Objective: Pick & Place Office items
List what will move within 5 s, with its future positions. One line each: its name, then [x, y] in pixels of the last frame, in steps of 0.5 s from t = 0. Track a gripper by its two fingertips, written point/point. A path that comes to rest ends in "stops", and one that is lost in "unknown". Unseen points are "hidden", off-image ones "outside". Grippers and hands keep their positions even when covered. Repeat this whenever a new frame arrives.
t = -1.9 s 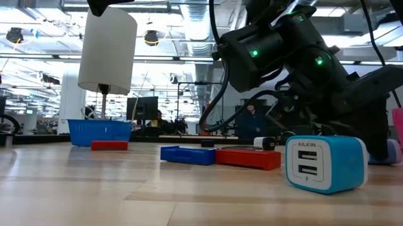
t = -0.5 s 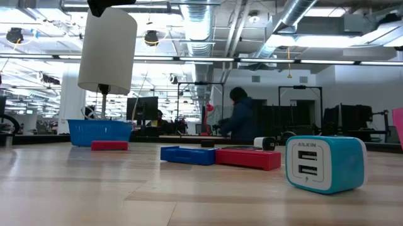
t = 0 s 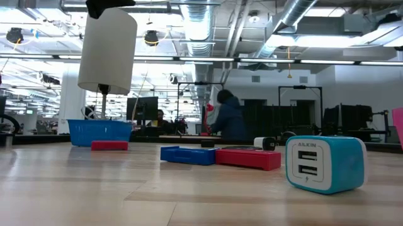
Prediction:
robot's left gripper: [136, 2]/outside [143, 2]/outside [157, 9]/outside [156, 7]/outside [157, 4]/outside outside stops
robot's right gripper: outside outside outside outside outside/[366, 17] [265, 46]/[262, 59] [257, 68]/[253, 78] [266, 62]/[257, 79] [262, 86]/[242, 94] [355, 38]/[300, 70] [313, 83]/[266, 97]

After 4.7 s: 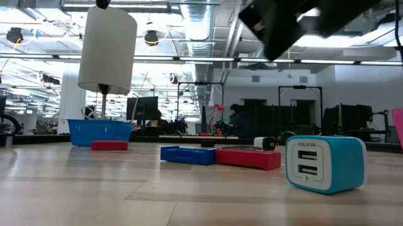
teal and white USB charger: [326, 164] [325, 164] [324, 158] [321, 126] [328, 96] hidden hidden hidden hidden hidden hidden
robot's left gripper: outside outside outside outside outside outside stops
robot's right gripper: [321, 35]/[272, 58] [328, 79]/[271, 96] [350, 169]/[286, 165] [346, 178]/[310, 173] [288, 95]/[281, 101] [379, 80]/[384, 90] outside outside outside outside outside

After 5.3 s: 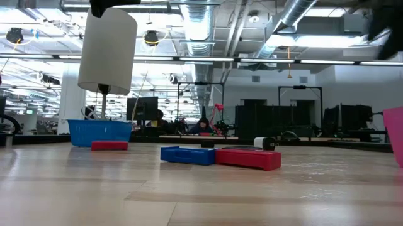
white and black USB charger: [264, 144] [264, 144] [264, 144] [264, 144] [264, 144] [261, 141] [280, 110] [310, 70] hidden hidden hidden
robot's left gripper: [141, 0]/outside [142, 0]/outside [142, 0]/outside [141, 0]/outside [142, 0]/outside [142, 0]/outside [141, 0]/outside [140, 4]/outside [142, 7]/outside [148, 4]/outside outside
robot's right gripper: [371, 43]/[381, 60] [267, 86]/[292, 98] [259, 134]/[282, 137] [248, 141]/[270, 143] [251, 143]/[268, 145] [255, 143]/[262, 145] [253, 112]/[260, 116] [326, 53]/[335, 63] outside outside outside

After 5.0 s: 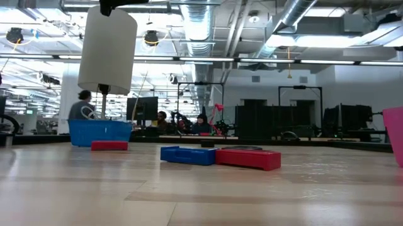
red stapler: [110, 146] [110, 146] [110, 146] [110, 146] [110, 146] [110, 146] [110, 146] [110, 146] [113, 146] [116, 146] [120, 146]
robot's left gripper: outside outside [148, 2]/outside [104, 32]/[98, 6] [57, 31]/outside [111, 100]/[117, 91] [94, 132]/[104, 129] [90, 143]/[99, 141] [91, 148]/[100, 147] [92, 148]/[97, 148] [110, 123]/[110, 122]
robot's right gripper: outside outside outside [371, 19]/[394, 33] [357, 13]/[379, 29] [360, 12]/[382, 28] [358, 11]/[379, 27] [356, 11]/[377, 27] [355, 10]/[377, 27] [348, 7]/[369, 24] [348, 6]/[369, 24]

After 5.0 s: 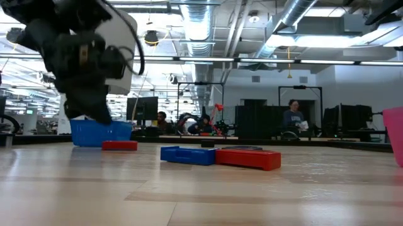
red stapler: [120, 146] [120, 146] [120, 146] [120, 146] [120, 146] [122, 145] [125, 143] [134, 122] [137, 97] [102, 110] [97, 116]
robot's left gripper: [110, 123]/[110, 122] [142, 107]/[135, 98] [166, 104]/[167, 94] [146, 133]/[138, 131] [142, 138]/[136, 138] [125, 148]/[117, 151] [126, 151]/[122, 152] [166, 111]/[169, 104] [133, 93]/[138, 92] [96, 108]/[105, 108] [97, 112]/[107, 113]
robot's right gripper: [348, 6]/[369, 24] [345, 6]/[366, 23] [346, 5]/[366, 23] [343, 1]/[362, 20] [343, 2]/[362, 21] [343, 2]/[362, 21] [343, 2]/[362, 21] [343, 3]/[362, 21] [343, 3]/[361, 21] [340, 3]/[358, 21] [339, 0]/[357, 19]

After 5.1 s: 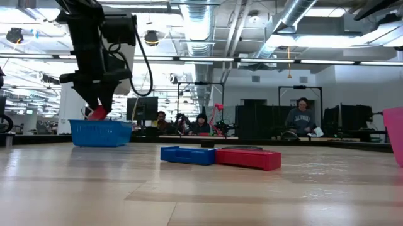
blue stapler: [189, 155] [189, 155] [189, 155] [189, 155] [189, 155] [189, 155] [184, 149] [154, 120] [125, 96] [108, 97] [108, 99]
robot's left gripper: [99, 112]/[109, 113] [105, 104]/[117, 103] [153, 49]/[145, 31] [171, 95]/[146, 86] [187, 123]/[160, 121] [188, 154]/[163, 158] [185, 157]/[175, 158] [162, 128]/[163, 128] [112, 96]/[122, 94] [99, 100]/[111, 99] [100, 100]/[113, 99]
robot's right gripper: outside/[357, 19] outside/[357, 19] [336, 3]/[354, 22] [336, 3]/[354, 22] [332, 4]/[352, 23] [330, 5]/[350, 23] [330, 4]/[349, 22] [328, 3]/[347, 22] [325, 2]/[343, 21] [325, 3]/[342, 21] [322, 5]/[340, 22]

